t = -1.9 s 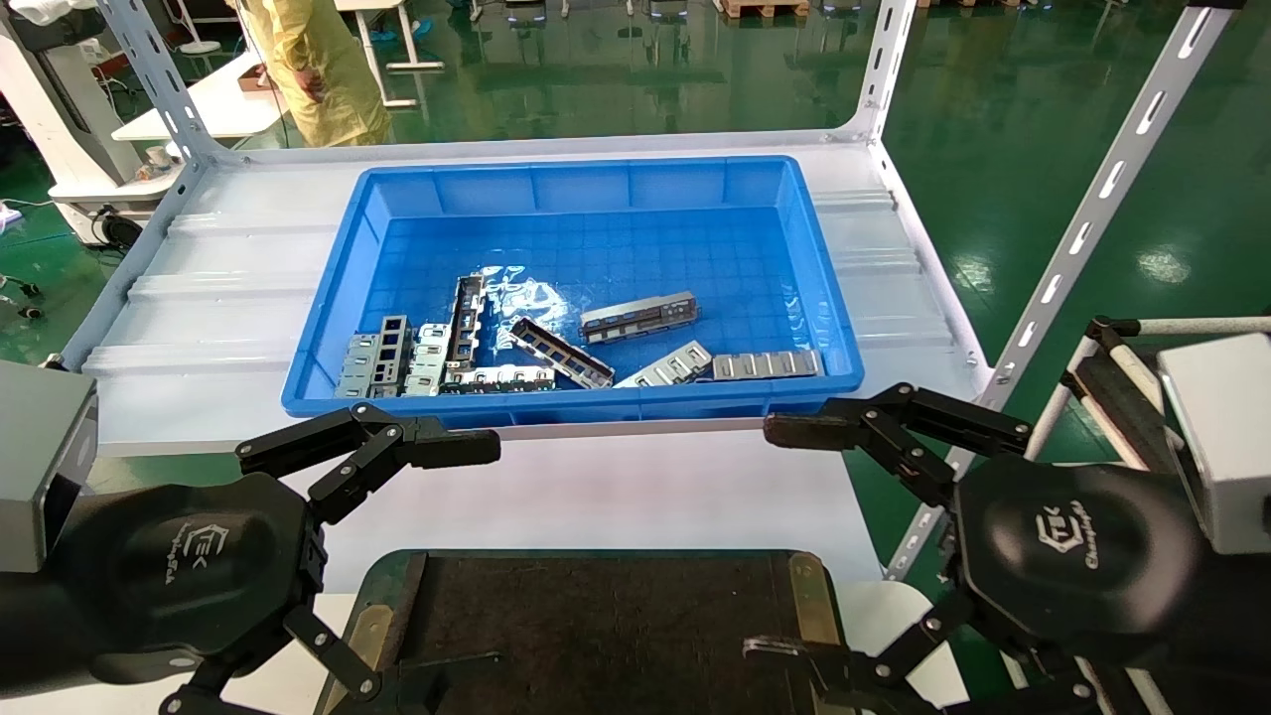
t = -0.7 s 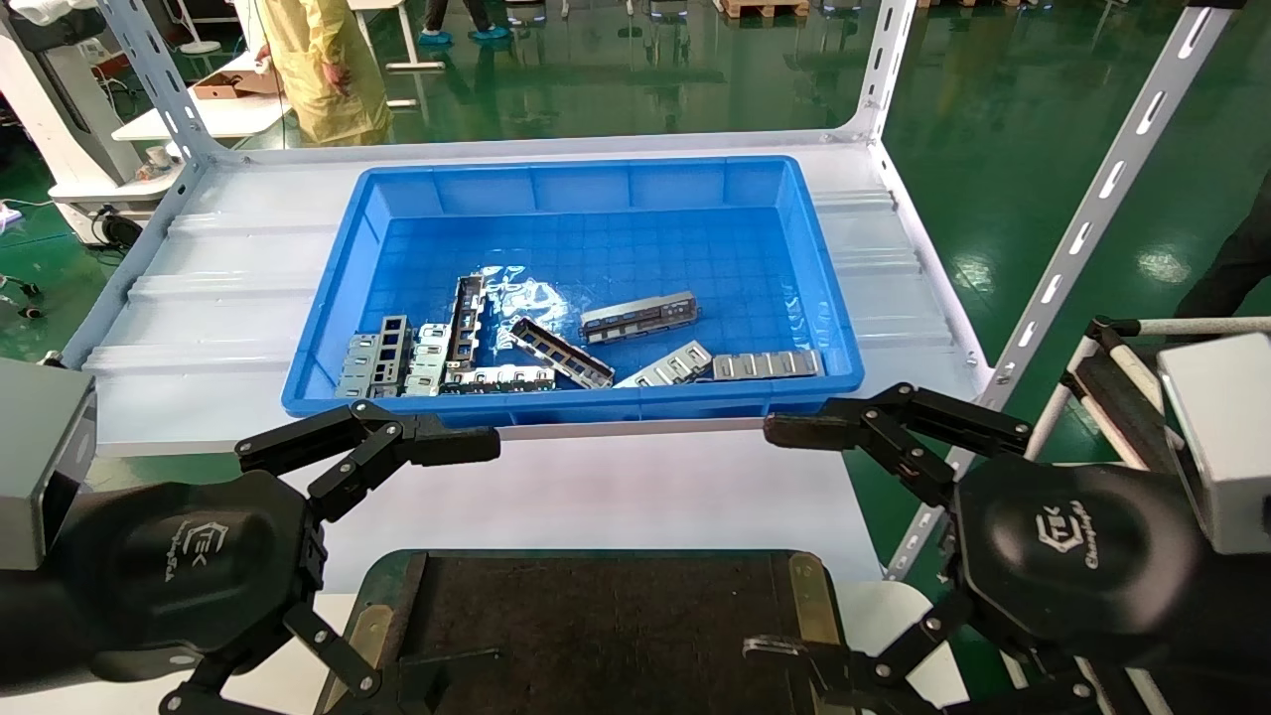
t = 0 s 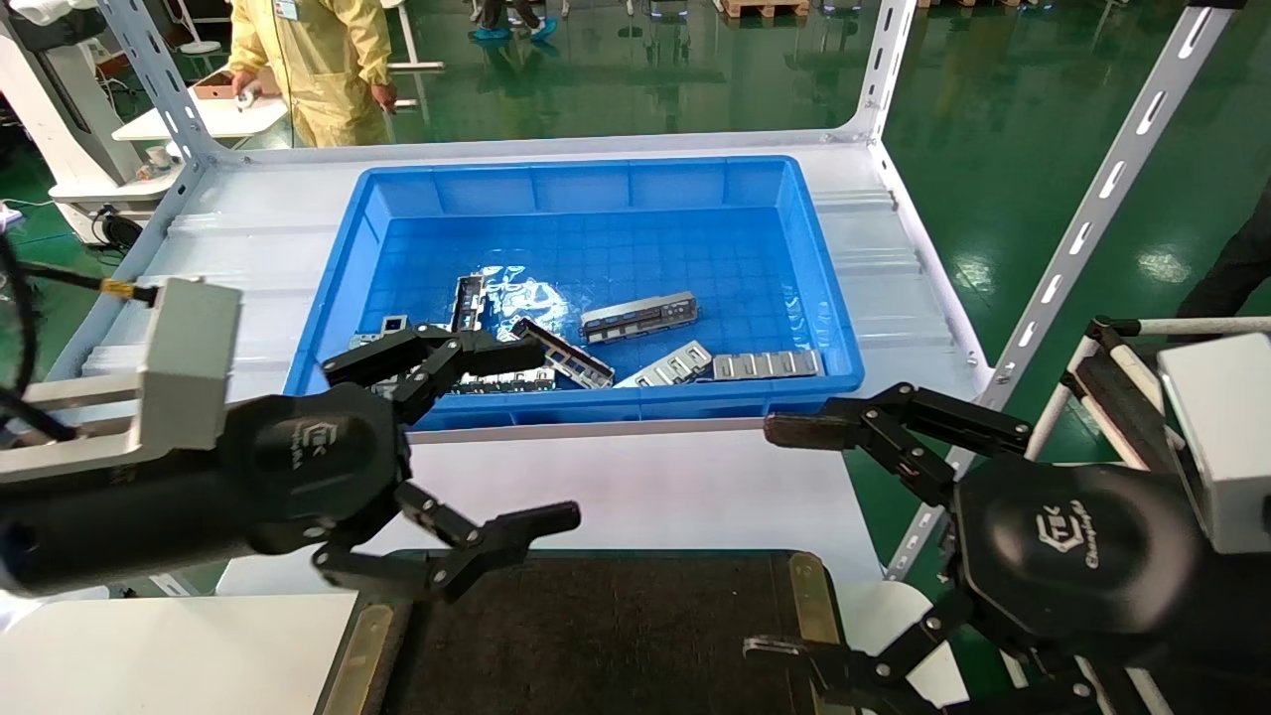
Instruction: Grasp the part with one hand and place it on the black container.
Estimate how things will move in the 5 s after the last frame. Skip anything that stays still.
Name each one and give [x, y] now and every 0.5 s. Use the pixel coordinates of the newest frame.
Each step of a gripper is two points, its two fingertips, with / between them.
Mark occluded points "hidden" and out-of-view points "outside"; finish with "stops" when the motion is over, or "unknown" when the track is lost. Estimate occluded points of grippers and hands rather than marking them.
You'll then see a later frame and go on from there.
silver metal connector part: [639, 316] [639, 316] [639, 316] [639, 316] [639, 316] [639, 316] [639, 316] [639, 316] [641, 312] [646, 300] [678, 270]
robot's left gripper: [551, 513]/[527, 380] [618, 410]/[582, 313] [650, 352]/[609, 278] [624, 299]/[576, 242] [617, 298]/[568, 244] [624, 315]/[575, 262] [626, 326]/[579, 275] [624, 332]/[585, 291] [613, 326]/[594, 306] [604, 304]/[598, 298] [609, 246]/[604, 241]
robot's right gripper: [763, 650]/[763, 425] [763, 650]/[763, 425] [763, 650]/[763, 425] [763, 650]/[763, 425] [763, 650]/[763, 425] [763, 650]/[763, 425] [761, 647]/[761, 427] [745, 621]/[747, 442] [724, 567]/[727, 481] [719, 533]/[720, 510] [719, 527]/[720, 516]

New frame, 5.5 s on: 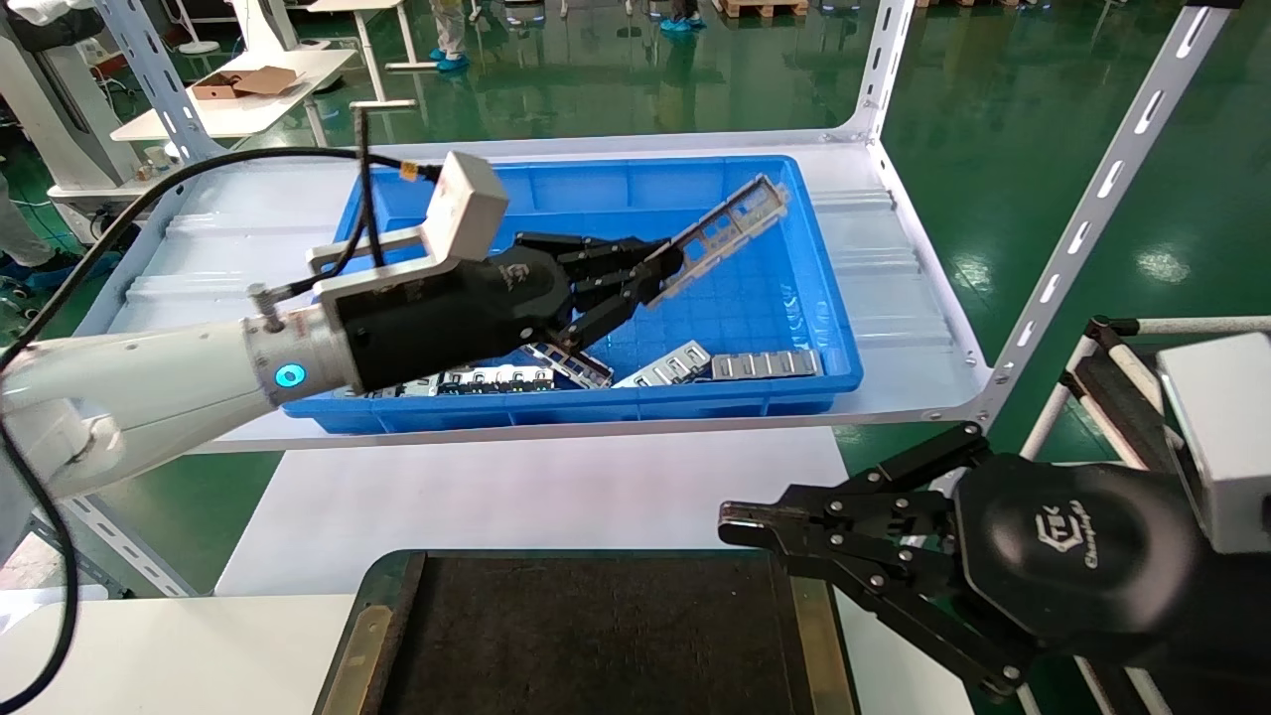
silver metal connector part: [711, 240] [713, 429] [725, 669] [735, 713] [695, 667] [669, 634] [655, 620] [653, 614] [647, 616] [655, 622] [657, 624]
robot's left gripper: [658, 270]/[653, 263] [664, 433]/[661, 423] [675, 657]/[672, 646] outside outside/[668, 713] [656, 674]/[650, 673] [646, 657]/[640, 657] [645, 652]/[639, 653] [640, 656]/[634, 657] [643, 655]/[632, 659] [656, 642]/[624, 649]
robot's right gripper: [719, 527]/[720, 516] [719, 527]/[720, 516] [719, 527]/[719, 516] [719, 527]/[719, 516] [719, 527]/[719, 516] [719, 527]/[719, 516] [719, 527]/[719, 516] [719, 527]/[719, 516] [719, 528]/[720, 516] [721, 548]/[722, 497] [733, 596]/[736, 459]

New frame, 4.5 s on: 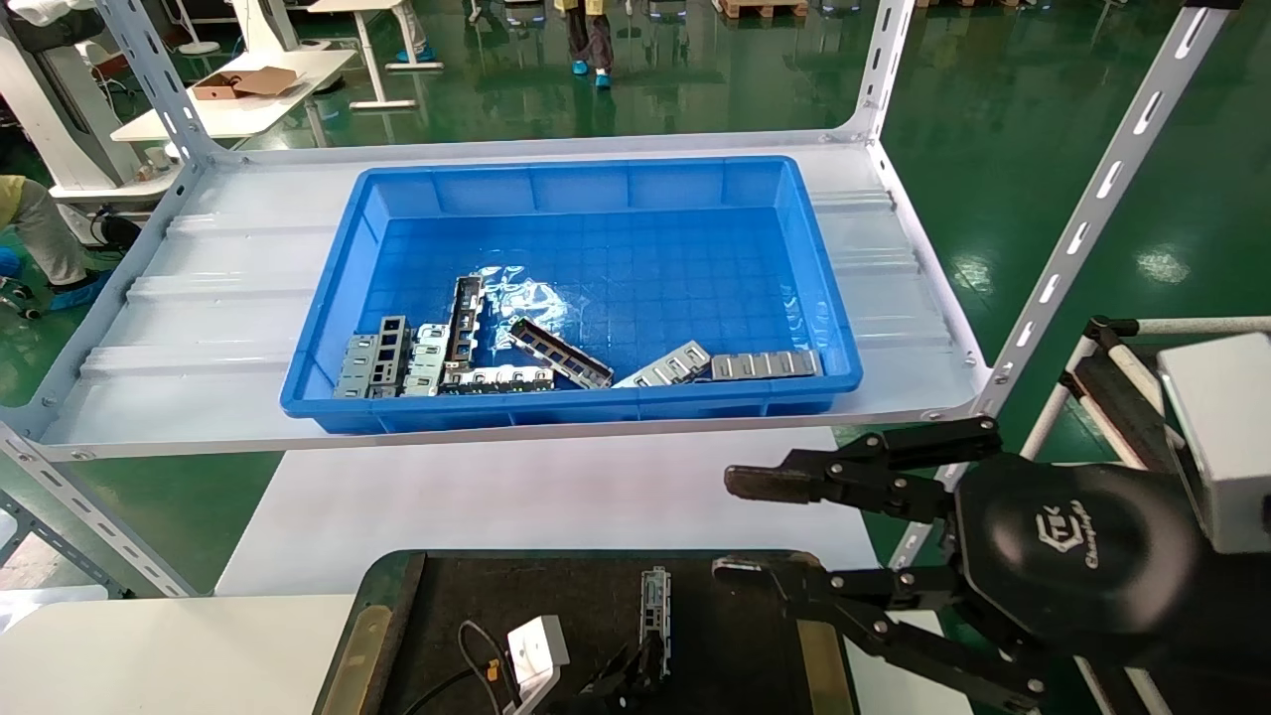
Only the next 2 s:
robot's left gripper: [643, 655]/[632, 659] [656, 642]/[624, 649] [687, 650]/[629, 636] [668, 687]/[607, 642] outside/[561, 653]
robot's right gripper: [721, 548]/[722, 497] [733, 596]/[736, 459] [755, 638]/[756, 432] [763, 650]/[763, 425] [763, 650]/[763, 425]

